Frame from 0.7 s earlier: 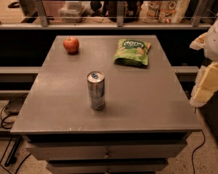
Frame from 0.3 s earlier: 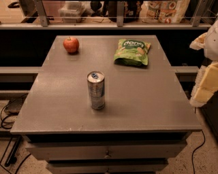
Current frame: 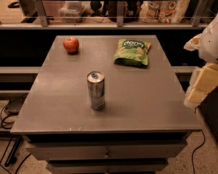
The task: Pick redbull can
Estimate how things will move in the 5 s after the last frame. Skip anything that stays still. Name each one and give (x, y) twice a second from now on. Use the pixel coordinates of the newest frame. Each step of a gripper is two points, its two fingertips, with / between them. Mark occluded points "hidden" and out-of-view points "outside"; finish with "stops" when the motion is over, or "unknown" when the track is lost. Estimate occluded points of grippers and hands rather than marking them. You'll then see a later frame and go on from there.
silver Red Bull can: (96, 90) (96, 90) (96, 90) (96, 90) (96, 90) (96, 90) (96, 90) (97, 89) (97, 79) (96, 62) (94, 39)
robot gripper: (188, 105)/(185, 47) (164, 111)/(159, 51) (146, 112)/(141, 52) (130, 110)/(126, 53) (114, 108)/(110, 54) (102, 107)/(99, 58) (90, 106)/(88, 62) (85, 96)/(85, 69) (83, 83)/(83, 63) (81, 65)/(81, 46) (78, 42)/(77, 22)

